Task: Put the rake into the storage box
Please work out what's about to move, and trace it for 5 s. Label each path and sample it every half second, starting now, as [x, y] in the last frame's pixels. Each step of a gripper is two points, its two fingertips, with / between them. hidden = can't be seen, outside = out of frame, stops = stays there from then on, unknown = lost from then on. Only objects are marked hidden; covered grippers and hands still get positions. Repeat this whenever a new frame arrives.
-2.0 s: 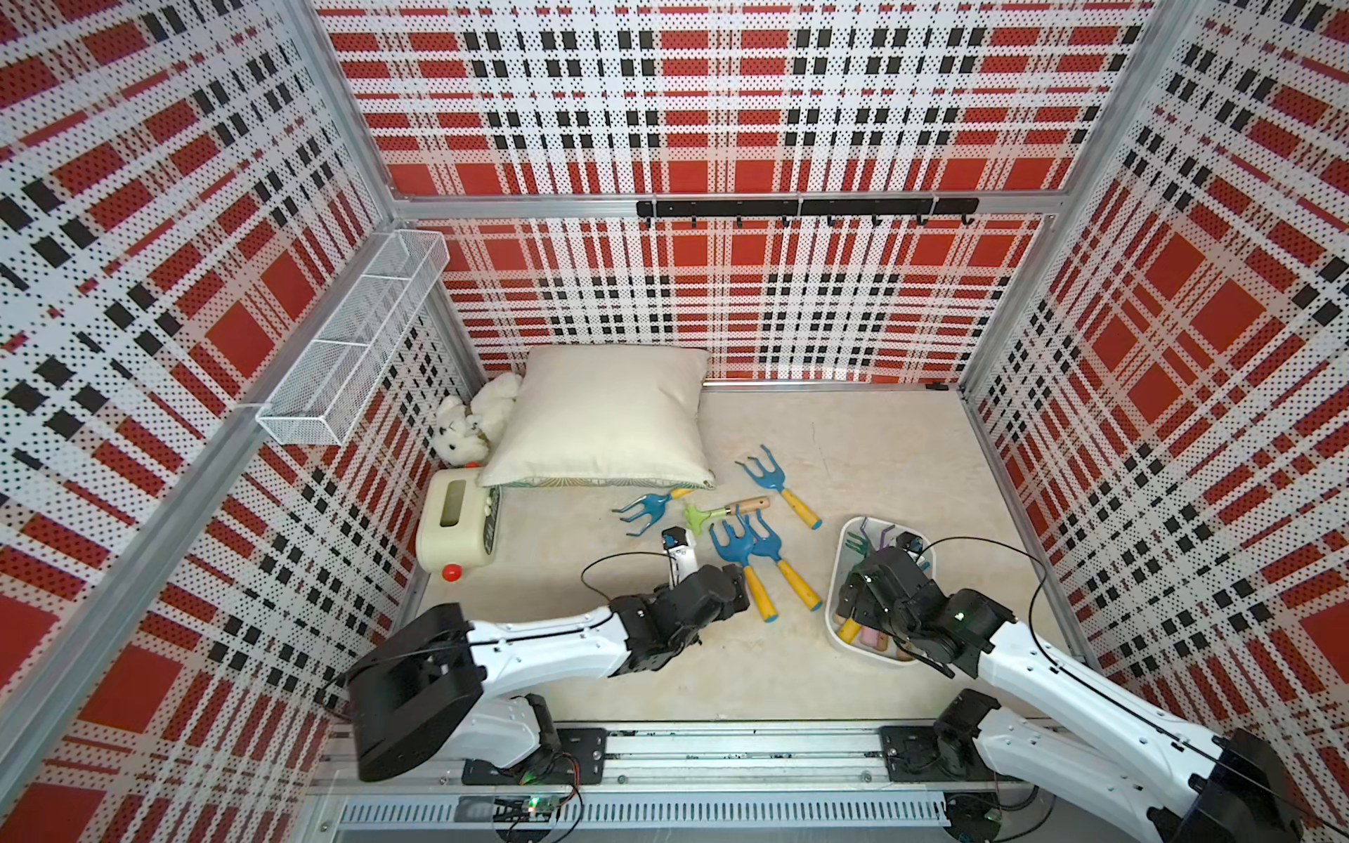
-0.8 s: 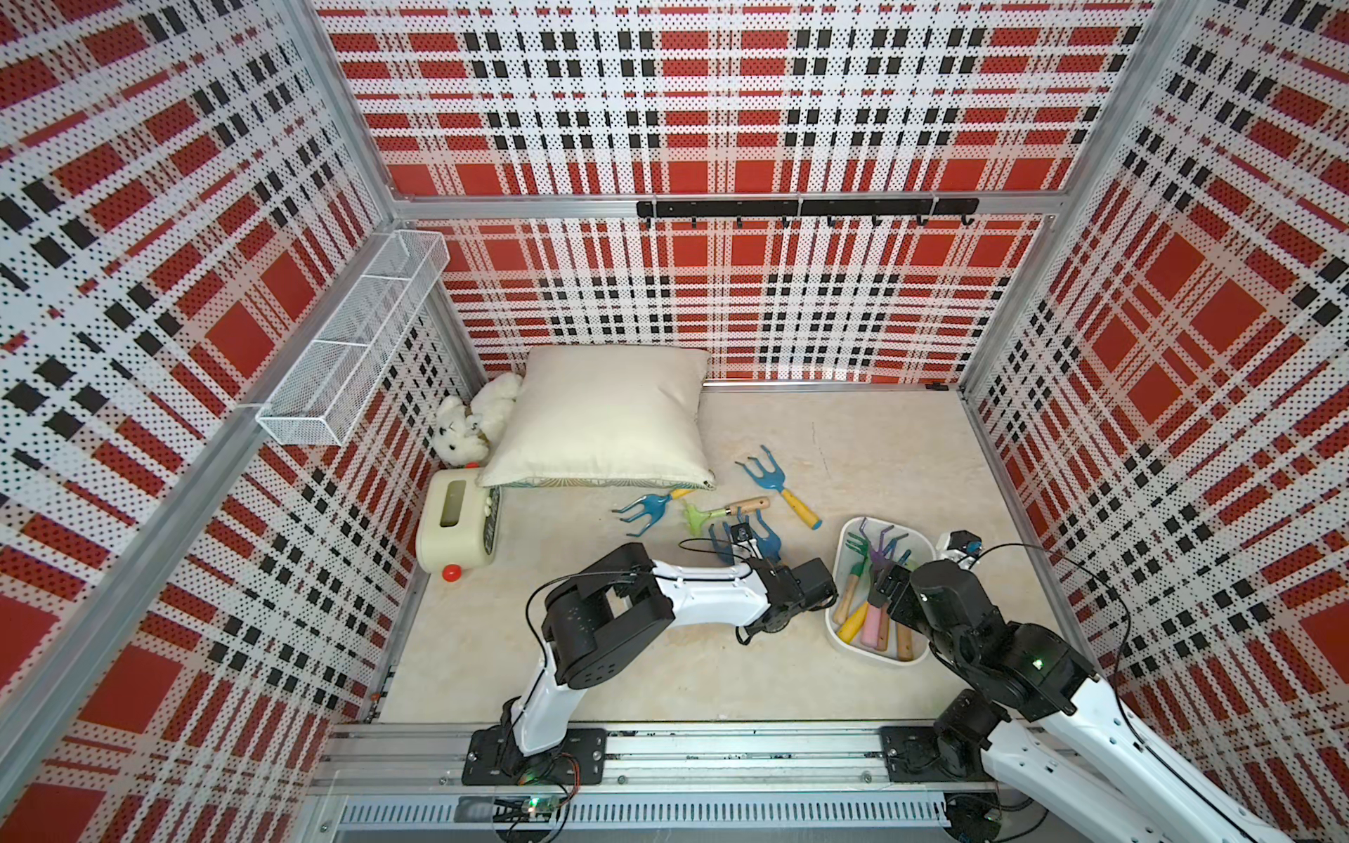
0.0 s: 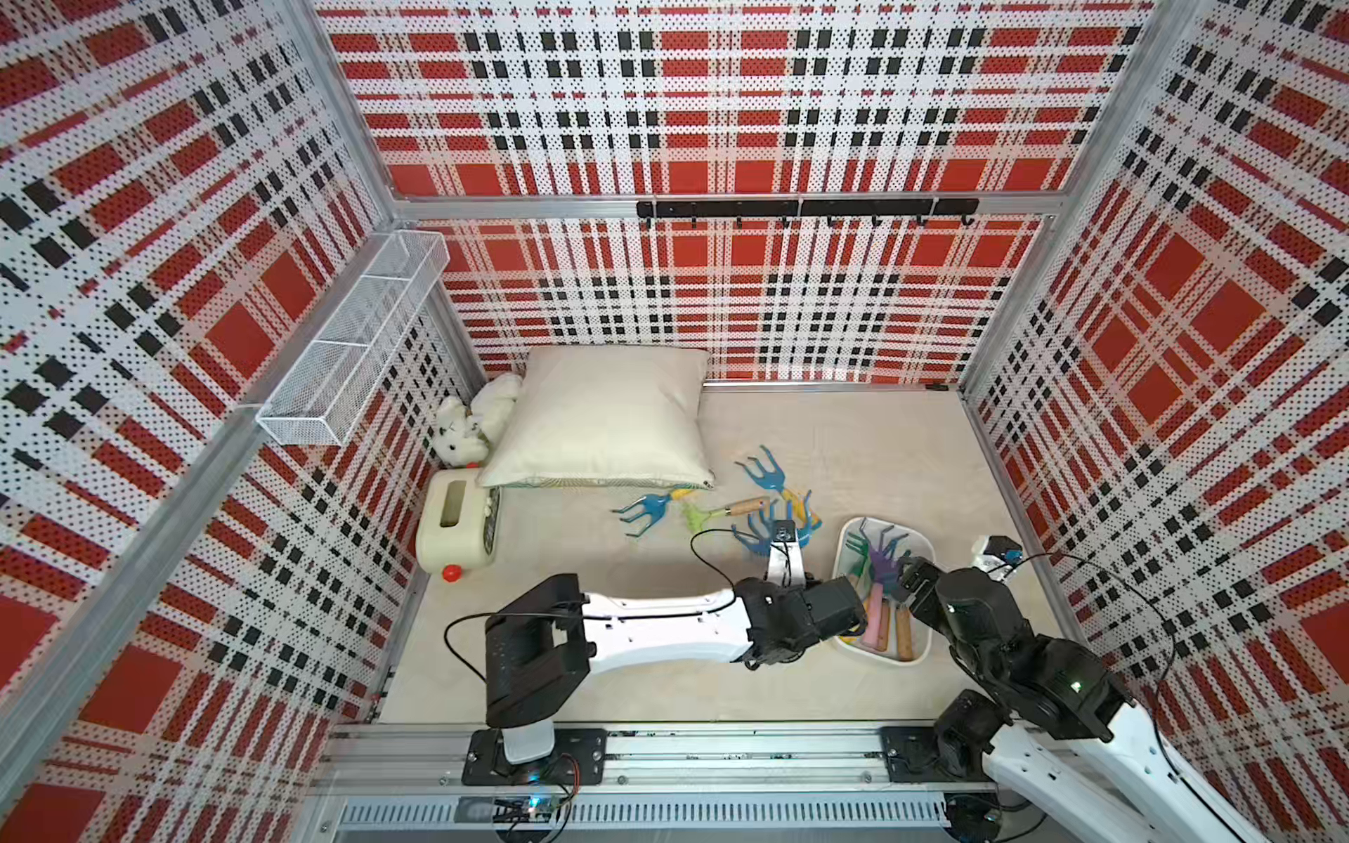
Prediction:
blue fork with yellow handle: [797, 552] [877, 561] [894, 588] stops
blue fork with yellow handle: [780, 563] [780, 563] [780, 563] [780, 563] [780, 563] [776, 564] [768, 570] [839, 549] [885, 558] [889, 583] [887, 591]
robot's left gripper: [783, 576]/[798, 576] [867, 580]/[882, 583] [865, 592]/[901, 598] [786, 566]/[826, 567] [682, 559]/[728, 550] [646, 565]/[695, 550] [640, 570]/[686, 554] [634, 572]/[679, 555] [642, 577]/[689, 562] stops
robot's right gripper: [901, 561]/[952, 593] [931, 563]/[982, 605] [933, 564]/[983, 606] [868, 562]/[917, 582] [788, 572]/[825, 568] [770, 579]/[802, 569] [771, 590]/[776, 587] [811, 558]/[822, 558] [879, 588]/[891, 592] [871, 583]/[909, 599] [864, 576]/[906, 591]

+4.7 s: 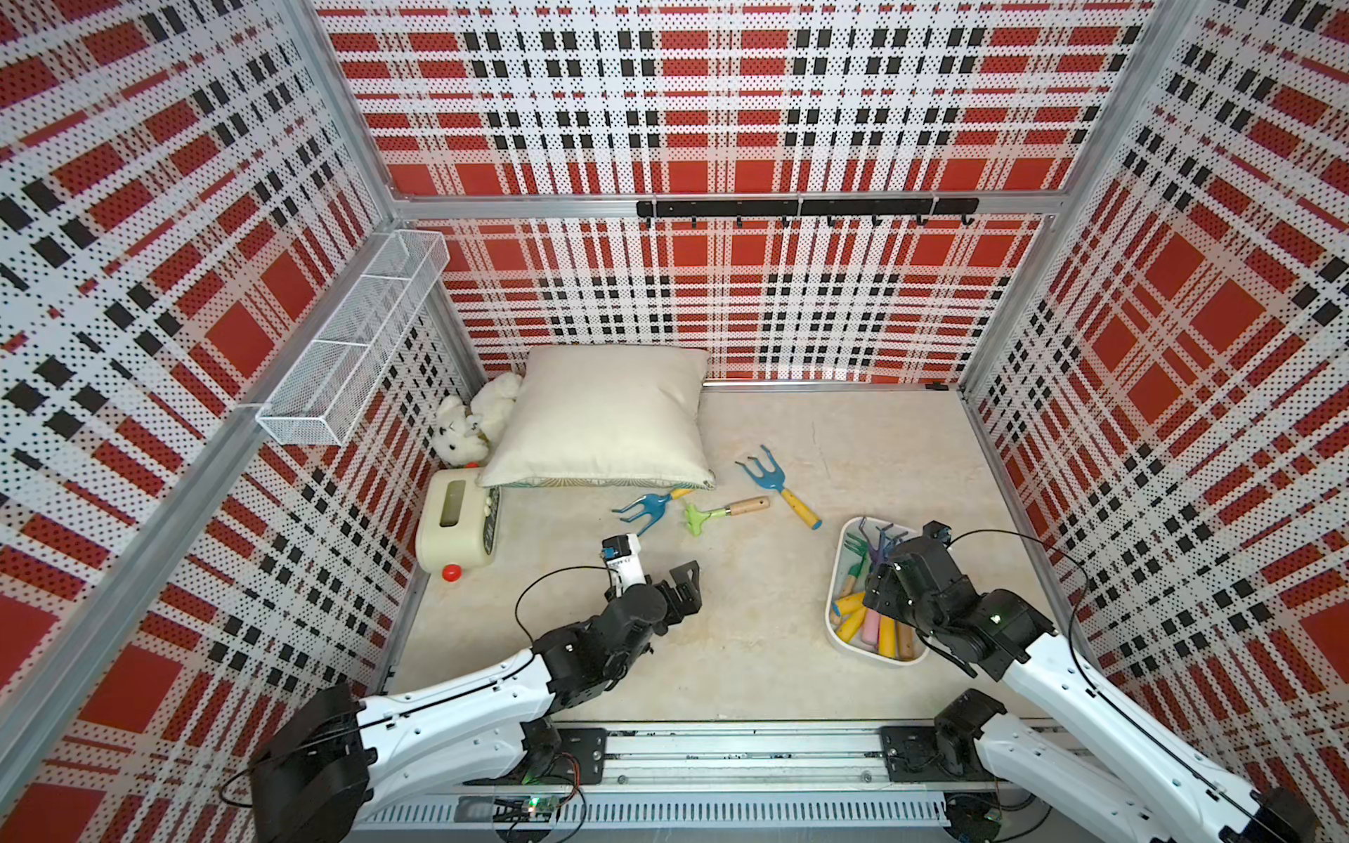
green rake with wooden handle: [725, 512] [725, 512] [725, 512] [725, 512] [725, 512] [725, 512] [725, 512] [722, 515] [727, 524] [745, 533] [816, 548]
robot's left gripper: [649, 579]/[696, 566] [648, 577]/[694, 563] [649, 577]/[696, 563] [648, 573]/[694, 559] [648, 574]/[694, 560] [636, 568]/[682, 551] [611, 576]/[653, 556] stops
robot's right gripper: [869, 580]/[912, 597] [865, 573]/[903, 589] [865, 592]/[884, 603] [879, 586]/[892, 594] [852, 580]/[886, 592] [812, 539]/[851, 544] [732, 499]/[762, 496] [718, 512]/[743, 509] [731, 552]/[746, 546] [754, 575]/[766, 570] [824, 572]/[838, 574]

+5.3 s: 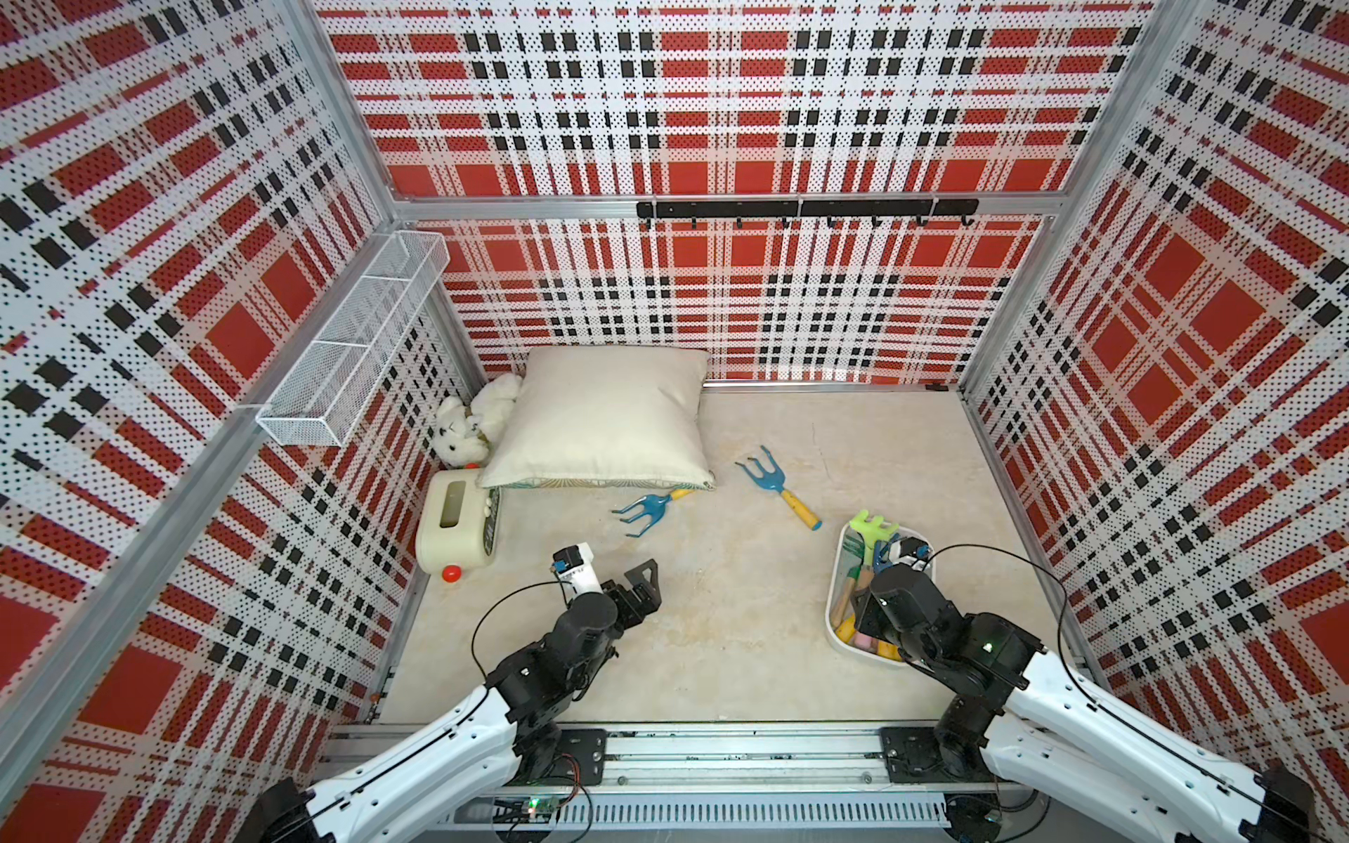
blue fork with yellow handle: [780, 487] [780, 487] [780, 487] [780, 487] [780, 487] [783, 490] [788, 497] [812, 495] [858, 535] [896, 577] [892, 590]
blue claw rake with yellow handle: [655, 508] [655, 508] [655, 508] [655, 508] hidden hidden hidden hidden hidden [681, 591] [682, 591]
robot's left gripper: [612, 583]/[654, 563] [613, 582]/[654, 562] [612, 569]/[657, 550] [608, 523]/[652, 504] [640, 491]/[681, 482] [663, 485]/[704, 480] [678, 502]/[720, 504] [680, 557]/[724, 564] [704, 575]/[750, 584] [682, 564]/[729, 563] [687, 605]/[725, 584]
robot's right gripper: [855, 596]/[869, 601] [844, 591]/[880, 606] [809, 527]/[844, 534] [769, 486]/[801, 484] [779, 494]/[810, 489] [783, 501]/[807, 497] [786, 510]/[796, 508] [802, 503]/[813, 503] [874, 567]/[886, 571] [880, 590]/[902, 599] [867, 572]/[901, 586]

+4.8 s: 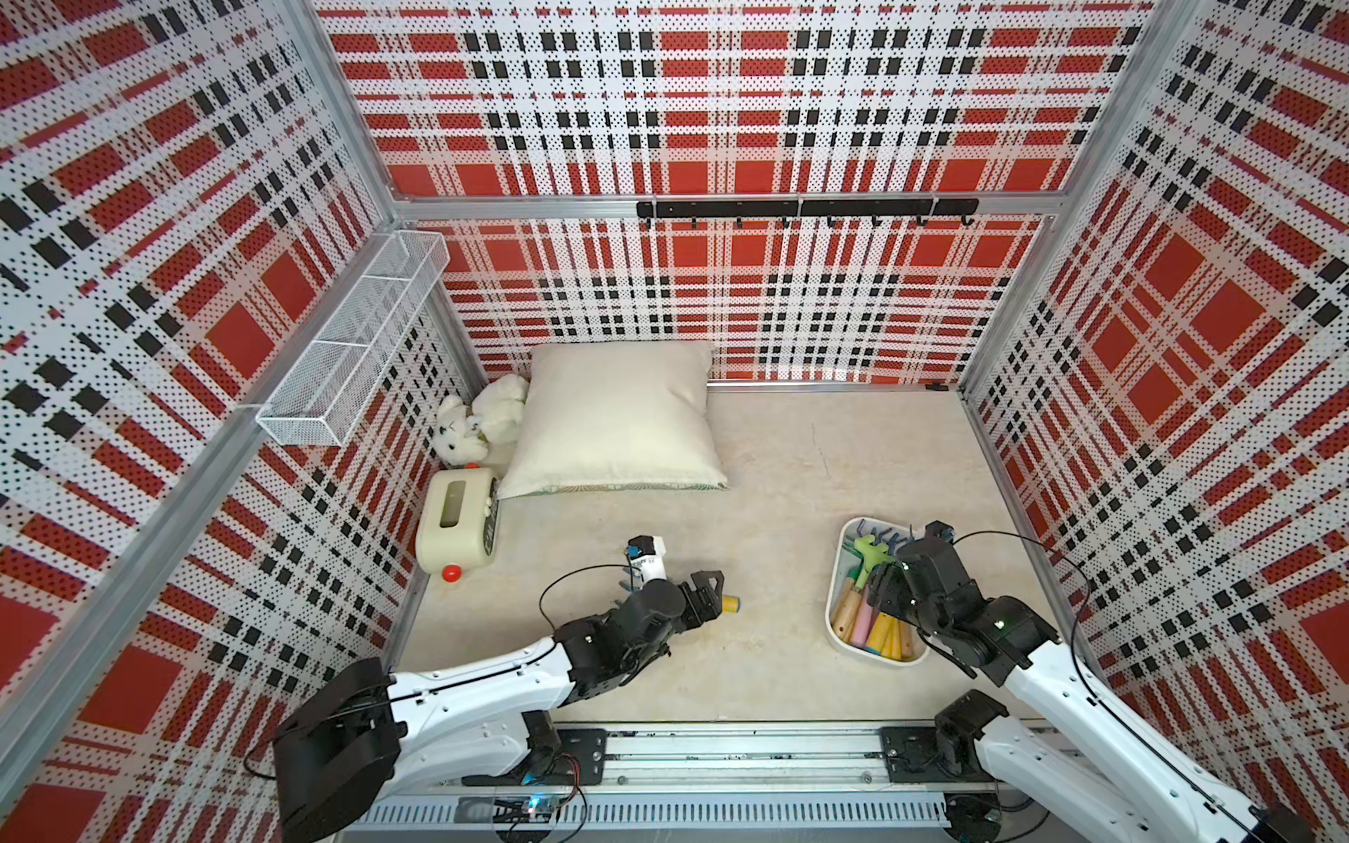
blue claw rake with yellow handle: [683, 592] [681, 590] [691, 580] [700, 567] [746, 558] [821, 551] [865, 570] [870, 577] stops
robot's left gripper: [680, 589]/[721, 575] [692, 619]/[725, 588] [697, 613]/[731, 575] [718, 607]/[727, 600] [744, 609]/[755, 605] [815, 606]/[829, 609] [857, 623]/[870, 628] [855, 612]/[868, 617] [845, 595]/[879, 606] [766, 549]/[818, 557] [620, 497]/[666, 487]
robot's right gripper: [871, 577]/[905, 592] [857, 567]/[890, 579] [857, 560]/[900, 575] [860, 555]/[903, 571] [869, 552]/[918, 571] [912, 547]/[962, 577] [915, 549]/[965, 580] [909, 549]/[958, 579] [898, 546]/[946, 572] [894, 539]/[945, 558] [928, 505]/[991, 527]

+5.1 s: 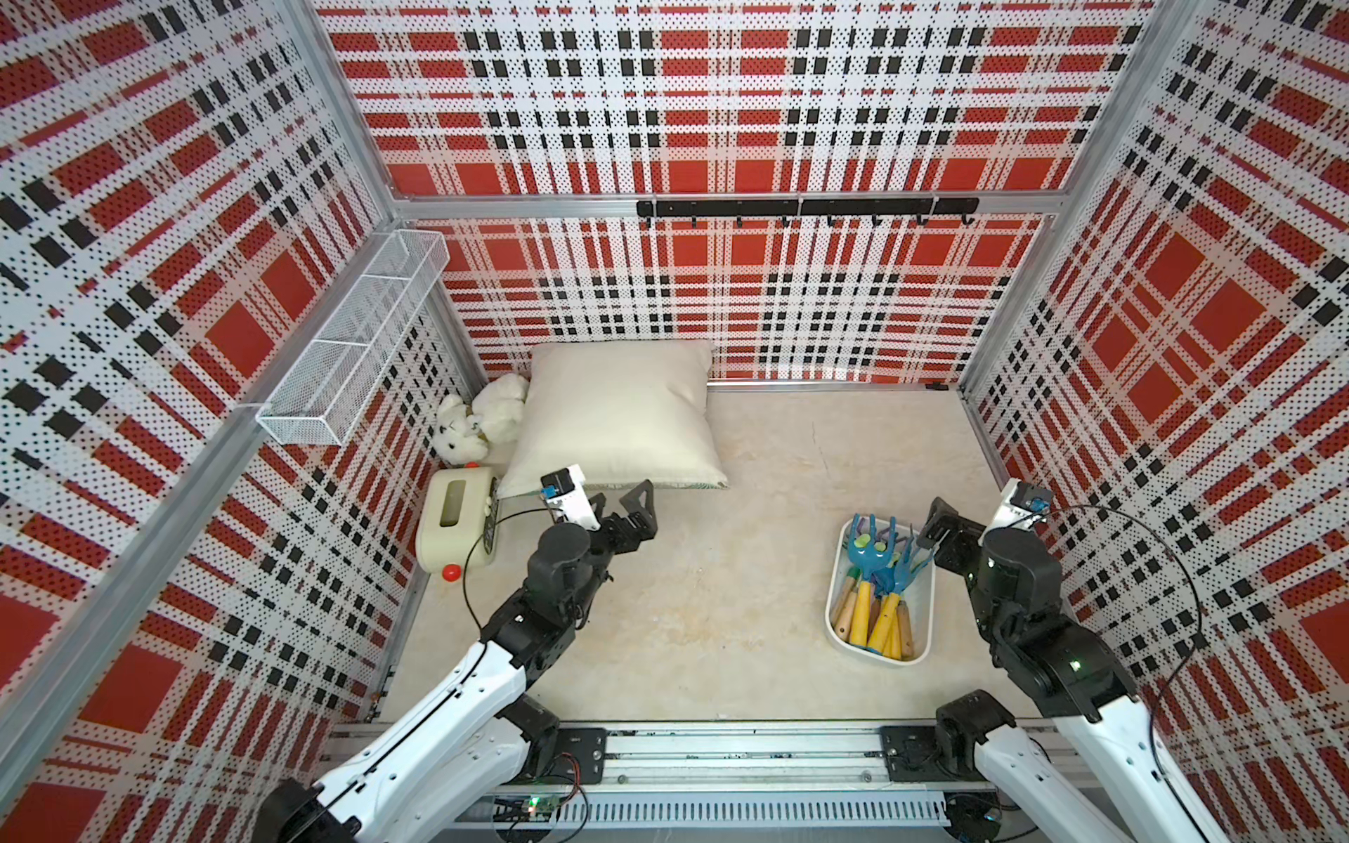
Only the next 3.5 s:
robot's left gripper: [603, 497]/[650, 485] [535, 512]/[583, 494] [496, 526]/[549, 508] [496, 527]/[549, 511] [494, 518]/[548, 504] [508, 504]/[560, 495] [538, 490]/[591, 492] [535, 490]/[589, 491]
robot's right gripper: [936, 502]/[999, 526] [983, 533]/[1033, 572] [954, 536]/[1007, 566] [933, 515]/[987, 536] [911, 500]/[964, 514] [903, 490]/[957, 499] [882, 486]/[934, 486] [880, 490]/[931, 490]

